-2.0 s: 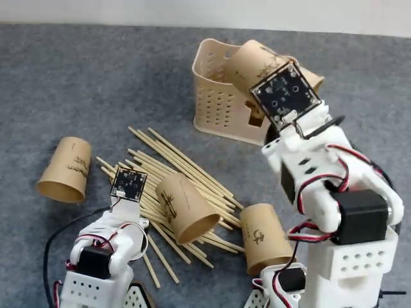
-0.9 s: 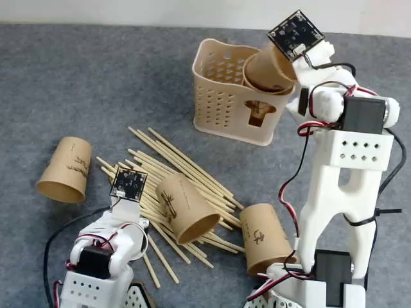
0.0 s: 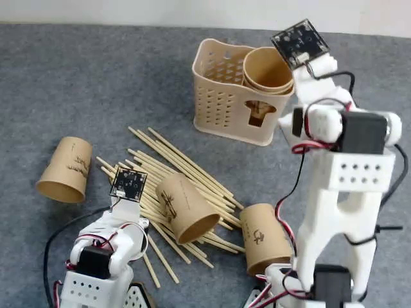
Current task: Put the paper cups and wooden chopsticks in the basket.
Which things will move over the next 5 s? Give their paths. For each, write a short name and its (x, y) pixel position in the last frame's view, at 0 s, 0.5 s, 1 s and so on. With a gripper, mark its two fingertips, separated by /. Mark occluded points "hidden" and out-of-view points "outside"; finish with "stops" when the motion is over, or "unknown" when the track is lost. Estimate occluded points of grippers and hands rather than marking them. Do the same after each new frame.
brown paper cup with bamboo print: (186, 208) (186, 208) (186, 208) (186, 208) (185, 207) (178, 210) (192, 195) (236, 131) (265, 86) (272, 80) (261, 116)
right gripper: (291, 101)/(311, 90) (269, 161)/(285, 152) (220, 214)/(232, 200) (202, 227)/(216, 211) (199, 223)/(212, 209) (199, 217)/(205, 211) (218, 199)/(222, 196) (263, 152)/(268, 149) (291, 114)/(296, 112) (294, 102)/(301, 100) (288, 101)/(302, 100)

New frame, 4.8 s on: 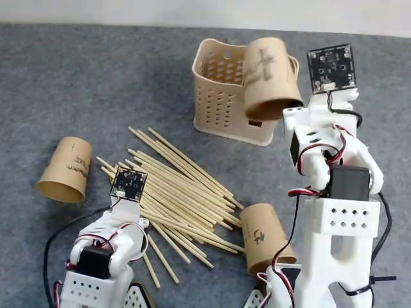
brown paper cup with bamboo print: (272, 80) (245, 170) (236, 180) (236, 178) (236, 178) (253, 165) (248, 155) (266, 126) (291, 82) (287, 69) (282, 63)
right gripper: (293, 103)/(302, 101) (280, 99)/(301, 98) (259, 147)/(284, 142) (252, 169)/(277, 163) (253, 182)/(277, 178) (249, 188)/(257, 183) (252, 177)/(257, 174) (268, 160)/(274, 156) (294, 106)/(299, 103) (291, 91)/(296, 87) (280, 80)/(292, 74)

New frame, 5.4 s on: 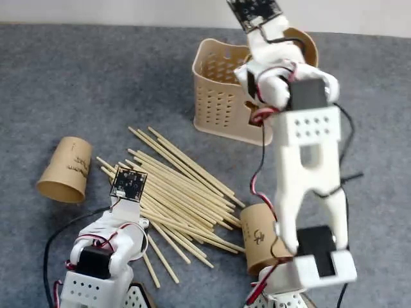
brown paper cup with bamboo print: (283, 58) (275, 68) (266, 77) stops
right gripper: (260, 69)/(284, 56) (258, 68)/(282, 56) (256, 67)/(279, 56) (259, 90)/(282, 79) (259, 148)/(281, 138) (255, 188)/(277, 178) (251, 228)/(274, 219) (249, 234)/(273, 224) (270, 201)/(297, 199) (256, 215)/(283, 210) (246, 235)/(276, 226)

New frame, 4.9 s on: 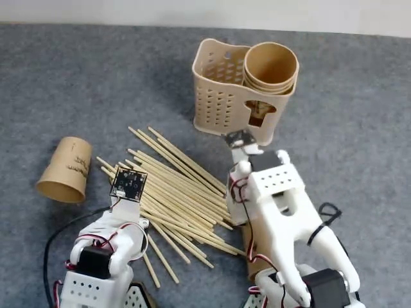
brown paper cup with character print: (266, 244) (270, 243) (279, 217) (275, 194) (282, 187) (290, 183) (292, 182) (278, 178) (265, 177) (265, 160) (263, 109)
right gripper: (245, 234)/(274, 225) (250, 241)/(283, 230) (259, 213)/(292, 210) (261, 183)/(292, 192) (267, 174)/(297, 184) (274, 179)/(301, 180) (281, 192)/(304, 190) (284, 188)/(298, 185) (285, 181)/(290, 179) (286, 166)/(292, 165) (290, 121)/(295, 121)

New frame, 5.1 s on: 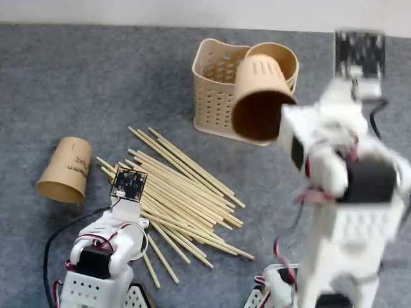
brown paper cup with character print: (263, 99) (261, 62) (265, 70) (276, 56) (269, 70) (267, 76) stops
right gripper: (290, 112)/(295, 112) (287, 71)/(292, 72) (288, 77)/(293, 79) (283, 69)/(306, 74) (272, 69)/(294, 72) (266, 77)/(287, 78) (261, 81)/(283, 81) (257, 99)/(274, 98) (253, 121)/(265, 120) (249, 142)/(256, 141) (249, 144)/(254, 144)

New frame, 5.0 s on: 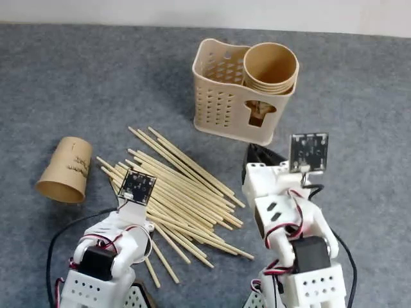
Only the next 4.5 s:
brown paper cup with bamboo print: (66, 171) (66, 171) (66, 171) (66, 171) (66, 171) (69, 170) (75, 168) (79, 164) (119, 130) (189, 96)
left gripper: (130, 218)/(135, 219) (98, 195)/(103, 196) (57, 179)/(62, 180) (36, 177)/(56, 184) (39, 173)/(56, 185) (46, 170)/(59, 183) (58, 170)/(64, 175) (60, 166)/(64, 167) (93, 142)/(98, 144) (156, 101)/(161, 103)
right gripper: (249, 144)/(254, 144) (255, 147)/(259, 146) (255, 146)/(259, 146) (255, 145)/(258, 145) (253, 144)/(257, 144) (252, 144)/(256, 143) (252, 144)/(256, 143) (252, 144)/(256, 143) (266, 142)/(270, 141) (266, 142)/(270, 141)

